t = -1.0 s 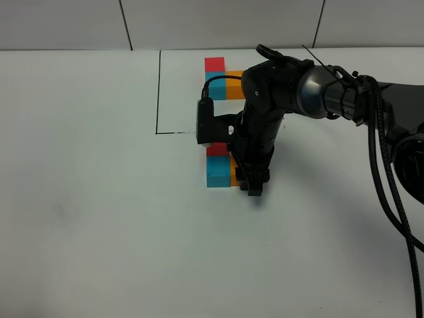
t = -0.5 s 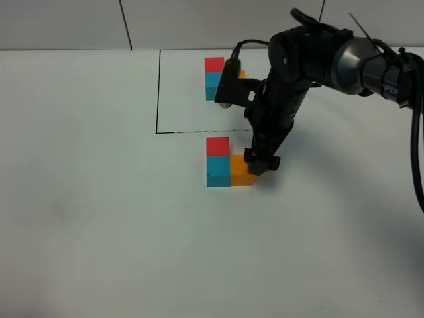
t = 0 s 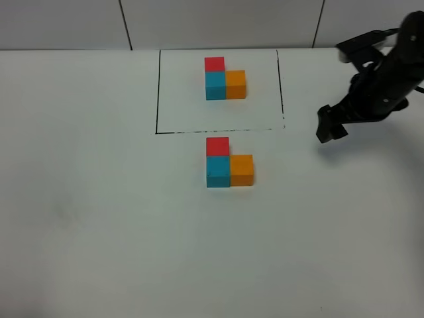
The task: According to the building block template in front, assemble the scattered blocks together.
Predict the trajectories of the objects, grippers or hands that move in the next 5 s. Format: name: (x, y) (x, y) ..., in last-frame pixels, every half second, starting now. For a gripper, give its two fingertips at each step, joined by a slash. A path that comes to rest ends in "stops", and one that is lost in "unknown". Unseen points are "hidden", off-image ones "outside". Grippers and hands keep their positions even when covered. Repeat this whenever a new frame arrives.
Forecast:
black robot gripper: (336, 138)/(323, 142) (400, 152)/(386, 148) outside outside outside outside outside outside outside outside outside

